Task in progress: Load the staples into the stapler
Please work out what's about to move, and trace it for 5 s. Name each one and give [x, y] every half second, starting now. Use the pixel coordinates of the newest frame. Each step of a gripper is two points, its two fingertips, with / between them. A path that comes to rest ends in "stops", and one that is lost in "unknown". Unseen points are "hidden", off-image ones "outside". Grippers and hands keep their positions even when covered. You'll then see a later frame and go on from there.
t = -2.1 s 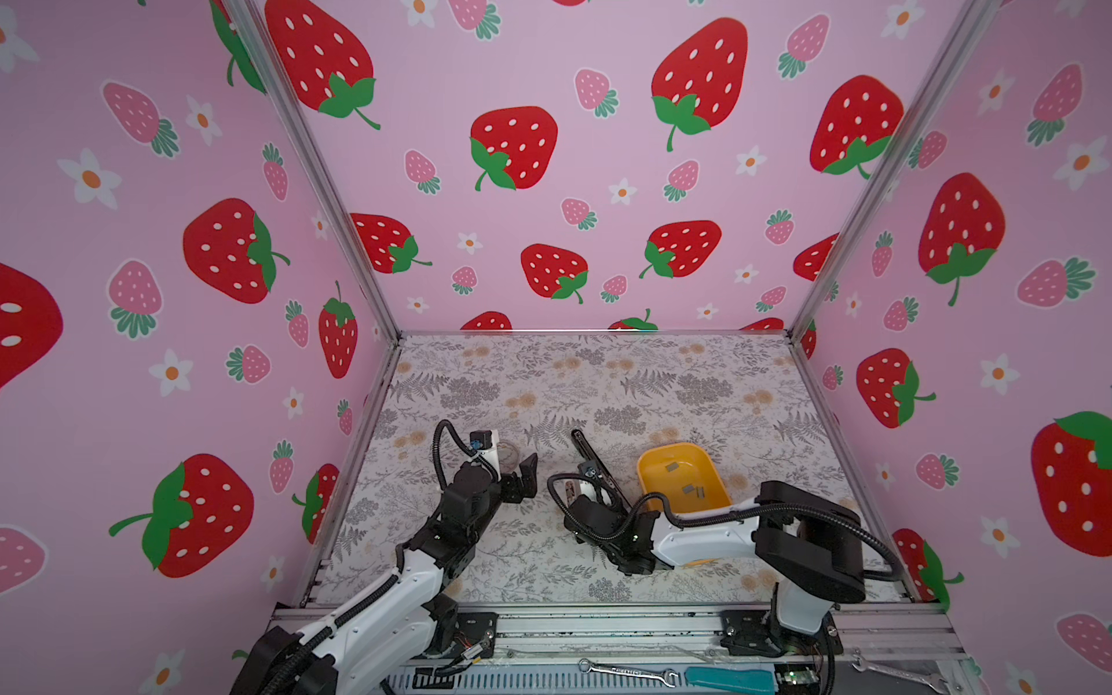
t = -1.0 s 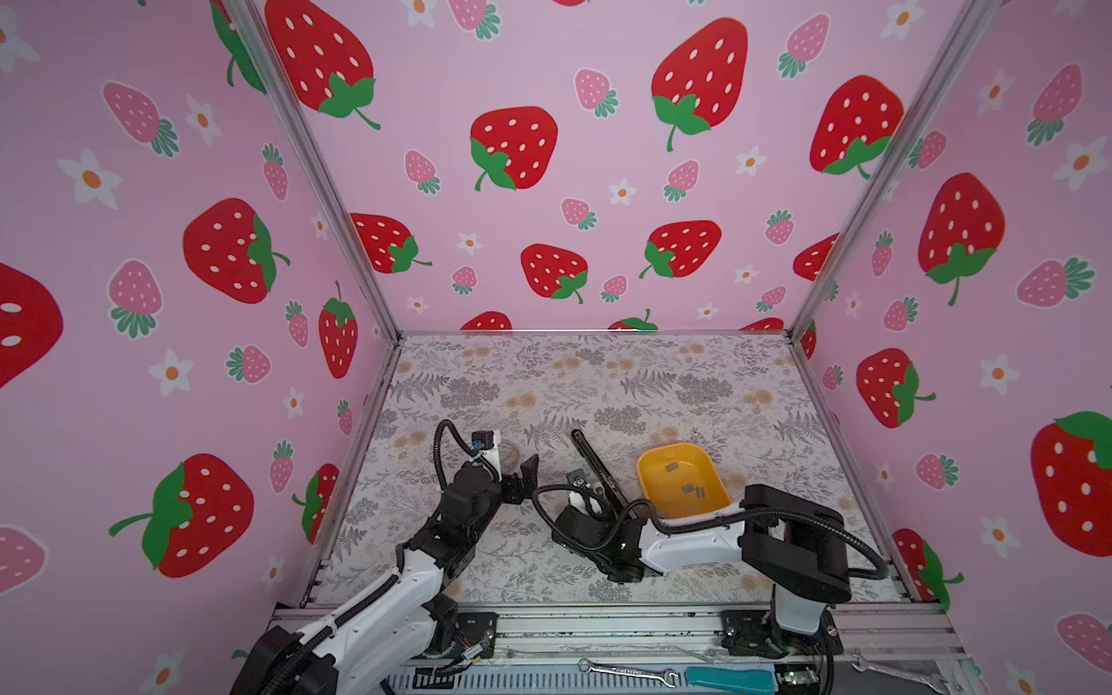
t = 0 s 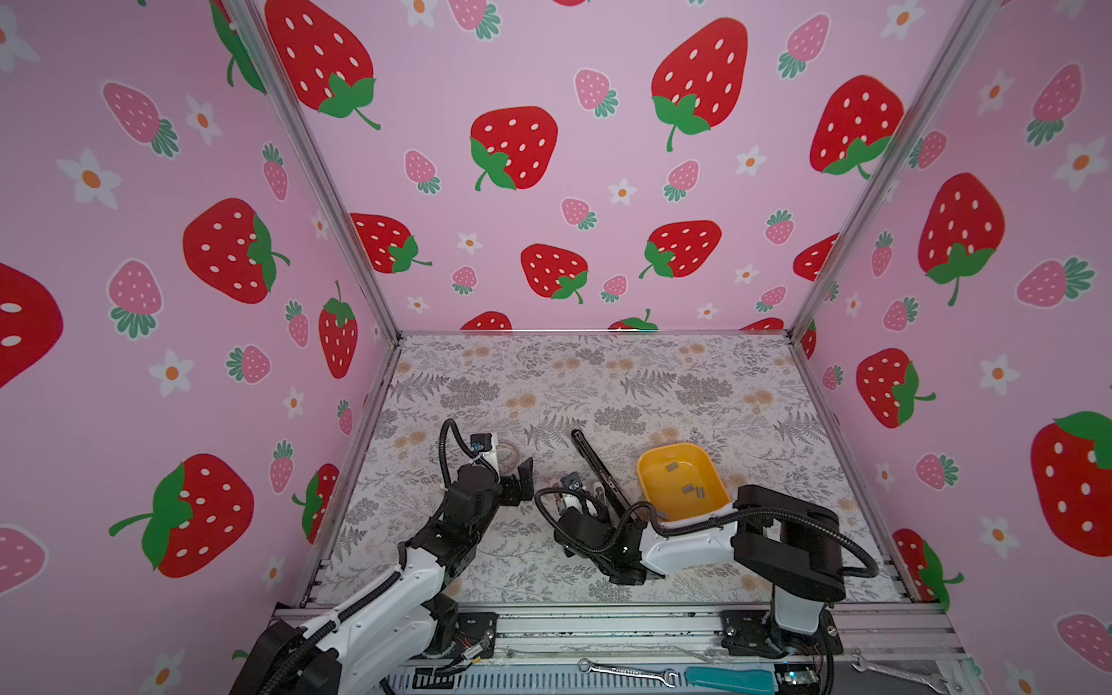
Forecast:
left gripper: [497, 457]/[532, 457] [492, 453]/[528, 452] [489, 453]/[525, 450] [487, 452]/[521, 448] [497, 457]/[530, 457] [508, 466]/[536, 469] [520, 472]/[546, 477] [529, 477]/[556, 483] [515, 475]/[543, 480] [503, 474]/[530, 477] [525, 482]/[550, 488]

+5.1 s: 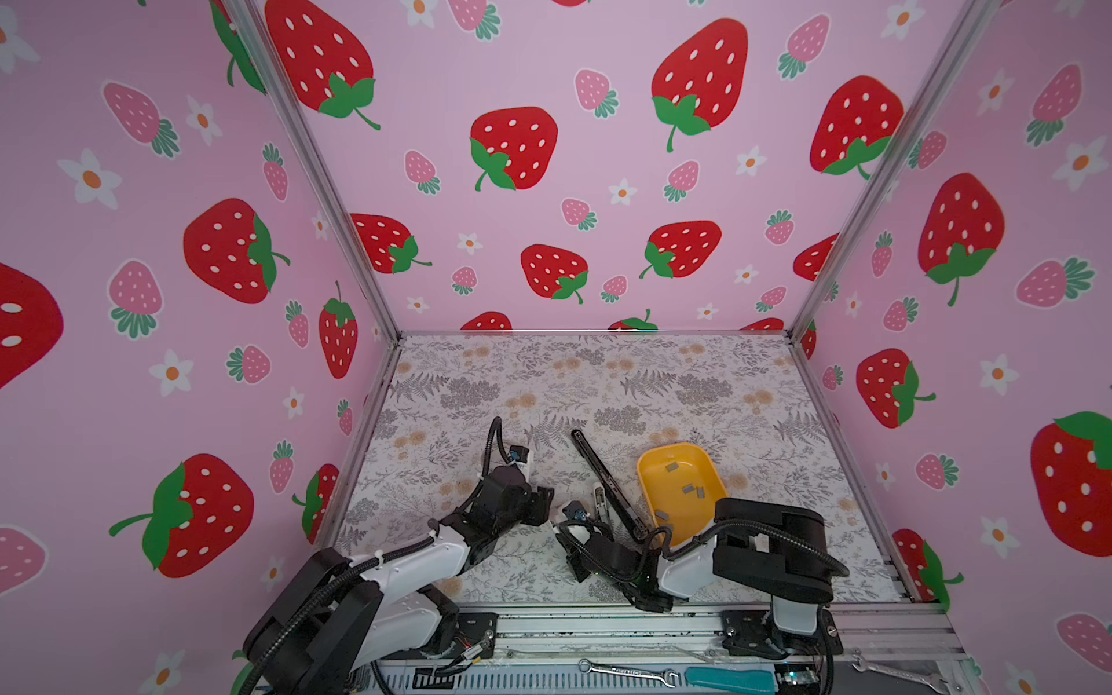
left gripper: [530, 483]/[554, 490] [551, 493]/[572, 500] [553, 500]/[568, 511] [553, 498]/[571, 505] [551, 496]/[570, 503] [549, 496]/[568, 502] [547, 495]/[566, 500] [546, 494]/[564, 499] [545, 493]/[563, 498] [537, 486]/[558, 490] [513, 461]/[547, 460]
right gripper: [563, 542]/[580, 532] [566, 540]/[584, 530] [566, 540]/[584, 530] [569, 526]/[591, 517] stops

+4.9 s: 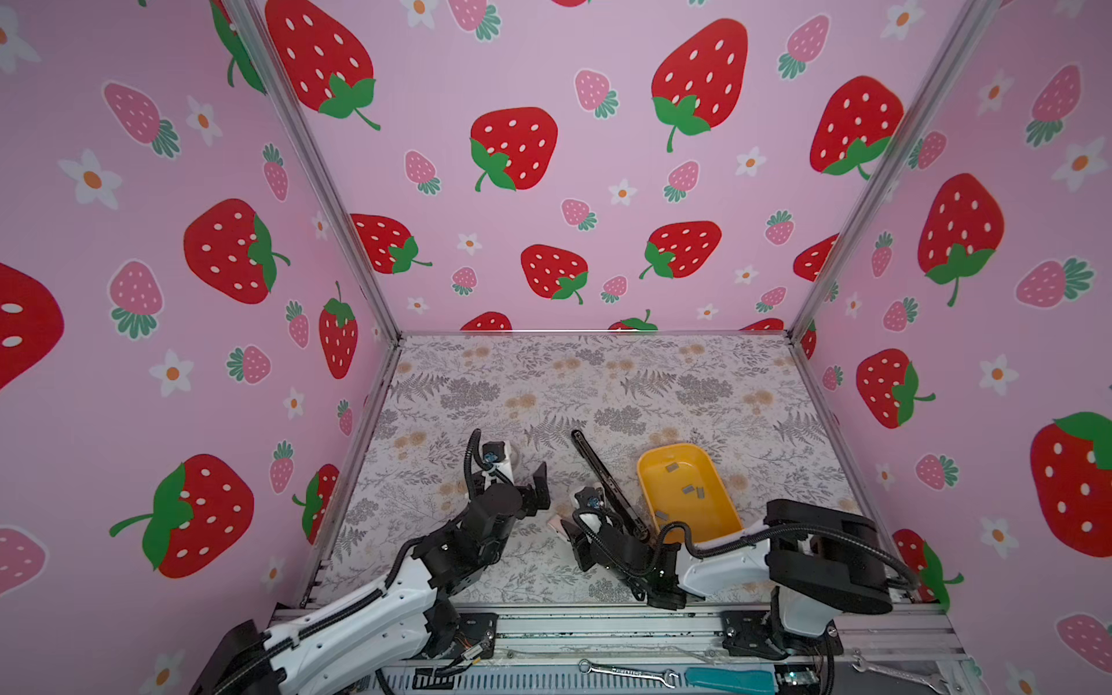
left gripper: [511, 464]/[546, 462] [521, 451]/[554, 451] [531, 439]/[563, 440] [532, 439]/[563, 441] [529, 442]/[561, 445] [527, 446]/[558, 449] [533, 457]/[561, 462] [542, 466]/[567, 473] [549, 473]/[574, 483] [555, 477]/[579, 489] [559, 479]/[582, 492]
right gripper: [561, 521]/[587, 511] [578, 522]/[599, 513] [594, 523]/[611, 516] [596, 523]/[612, 516] [593, 523]/[609, 516] [591, 523]/[607, 516] [581, 524]/[598, 516] [576, 523]/[594, 514] [575, 519]/[594, 512] [578, 514]/[598, 507] [584, 508]/[605, 500]

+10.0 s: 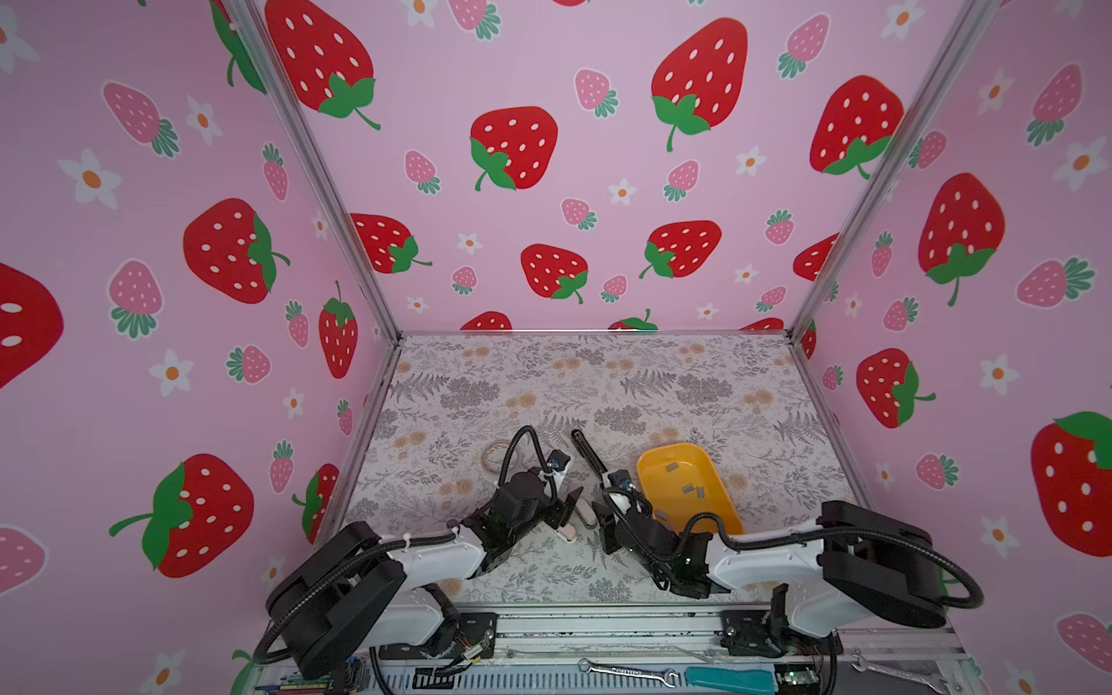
left gripper: [559, 476]/[582, 488] [546, 473]/[570, 481] [542, 473]/[568, 481] [541, 470]/[567, 477] [539, 467]/[567, 473] [538, 463]/[566, 468] [538, 456]/[566, 460] [537, 449]/[565, 451] [538, 442]/[566, 444] stops
right gripper: [592, 502]/[613, 493] [606, 504]/[631, 495] [610, 506]/[632, 497] [613, 508]/[634, 498] [615, 510]/[636, 500] [618, 510]/[639, 500] [619, 508]/[641, 498] [621, 507]/[643, 496] [621, 507]/[643, 496] [619, 509]/[639, 499] [613, 509]/[632, 500]

